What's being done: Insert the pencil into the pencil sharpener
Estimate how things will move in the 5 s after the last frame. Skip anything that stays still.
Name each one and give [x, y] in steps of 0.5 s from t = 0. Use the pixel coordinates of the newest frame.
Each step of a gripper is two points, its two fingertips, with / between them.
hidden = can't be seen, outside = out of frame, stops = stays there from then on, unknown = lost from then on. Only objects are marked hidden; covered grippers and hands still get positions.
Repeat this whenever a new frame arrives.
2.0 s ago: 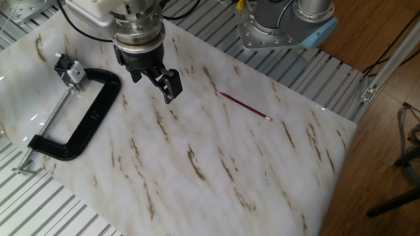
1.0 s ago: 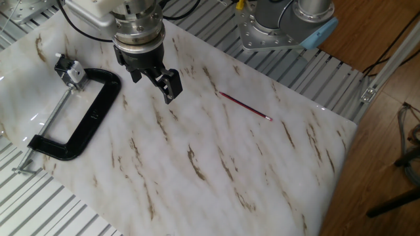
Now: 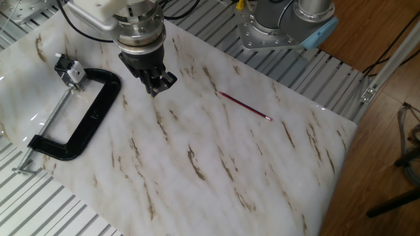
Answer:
gripper: [154, 91]/[153, 91] [157, 92]/[157, 92] [161, 95]/[160, 95] [161, 95]/[161, 95] [159, 98]/[159, 98] [158, 98]/[158, 98] [148, 109]/[148, 108] [158, 108]/[158, 108] [179, 100]/[179, 100] [184, 94]/[184, 94] [201, 72]/[200, 72]

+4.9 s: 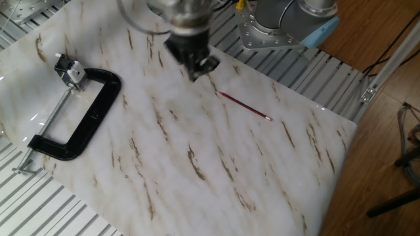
gripper: [196, 76]/[196, 75] [220, 71]/[219, 71] [225, 73]/[225, 73] [224, 68]/[224, 68] [227, 65]/[225, 64] [238, 68]/[231, 65] [245, 83]/[238, 80] [241, 98]/[240, 97] [232, 102]/[232, 102] [234, 102]/[232, 101] [249, 100]/[244, 98]

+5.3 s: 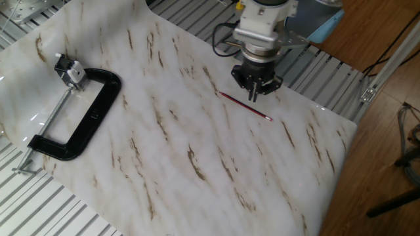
gripper: [258, 99]/[251, 97] [260, 99]/[255, 98] [261, 101]/[249, 101] [255, 101]/[241, 103] [249, 103]/[248, 103] [254, 97]/[253, 97] [259, 97]/[248, 98] [260, 100]/[246, 105] [262, 98]/[249, 105] [260, 98]/[249, 106] [259, 101]/[249, 109]

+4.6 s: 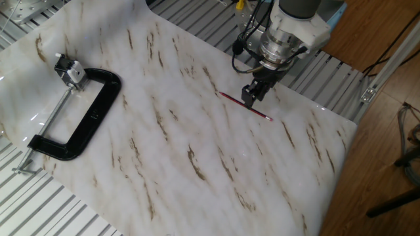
red pencil: [246, 106] [246, 106] [246, 106] [246, 106] [246, 106] [246, 106] [246, 106] [246, 106] [245, 106] [244, 106] [234, 102]
gripper: [260, 98]/[249, 106] [259, 101]/[249, 109] [258, 99]/[248, 107] [266, 96]/[256, 105] [264, 96]/[255, 106] [260, 101]/[250, 111] [259, 106]/[251, 115] [260, 107]/[252, 116] [259, 111]/[255, 115] [255, 114]/[255, 114] [250, 109]/[250, 110]

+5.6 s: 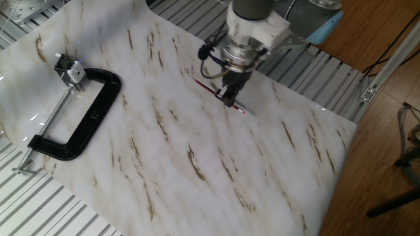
red pencil: [219, 96] [209, 97] [200, 100] [195, 102] [191, 104] [187, 106] [200, 102] [201, 98] [200, 97] [190, 98] [179, 98]
gripper: [231, 103]/[231, 103] [221, 105]/[220, 105] [211, 107]/[210, 107] [186, 111]/[186, 111] [164, 110]/[164, 110] [190, 112]/[190, 112] [214, 109]/[213, 109] [216, 102]/[215, 103] [214, 101]/[213, 101] [211, 103]/[211, 103] [205, 109]/[205, 109]

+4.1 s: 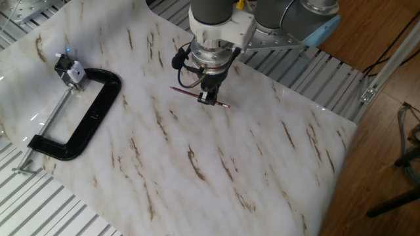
red pencil: [199, 97] [188, 98] [176, 99] [163, 98] [145, 95] [135, 94] [124, 91] [115, 86] [112, 83] [112, 82] [112, 80]
gripper: [213, 101]/[213, 101] [210, 104]/[209, 105] [202, 108]/[202, 109] [172, 101]/[172, 101] [156, 96]/[155, 96] [148, 98]/[148, 99] [139, 95]/[139, 95] [128, 89]/[128, 89] [126, 85]/[126, 85] stops

